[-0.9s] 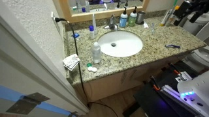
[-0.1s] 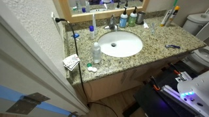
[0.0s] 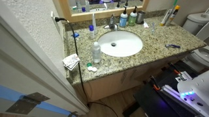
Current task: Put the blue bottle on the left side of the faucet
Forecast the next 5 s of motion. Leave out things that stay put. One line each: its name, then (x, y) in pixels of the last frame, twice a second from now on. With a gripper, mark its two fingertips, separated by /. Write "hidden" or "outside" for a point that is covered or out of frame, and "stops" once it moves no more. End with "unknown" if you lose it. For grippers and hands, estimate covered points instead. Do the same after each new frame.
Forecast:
gripper: outside outside (172, 1)/(157, 2) (169, 3)/(154, 4) (151, 2)/(139, 2) (151, 5)/(139, 7) (139, 3)/(129, 4) (136, 5)/(126, 7) (131, 8)/(122, 9) (130, 10)/(121, 11) (130, 11)/(122, 12)

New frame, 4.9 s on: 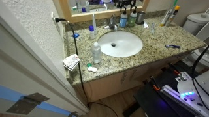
blue soap pump bottle: (123, 19) (123, 19) (123, 18) (122, 10) (118, 4) (113, 2) (107, 9) (105, 12) (104, 16) (103, 19) (101, 23)
gripper: (130, 10)/(121, 12) (128, 12)/(123, 13) (126, 12)/(123, 13) (126, 2)/(122, 2) outside outside outside (107, 2)/(103, 2) (106, 8)/(103, 8) (105, 11)/(102, 11) (103, 17)/(100, 16)

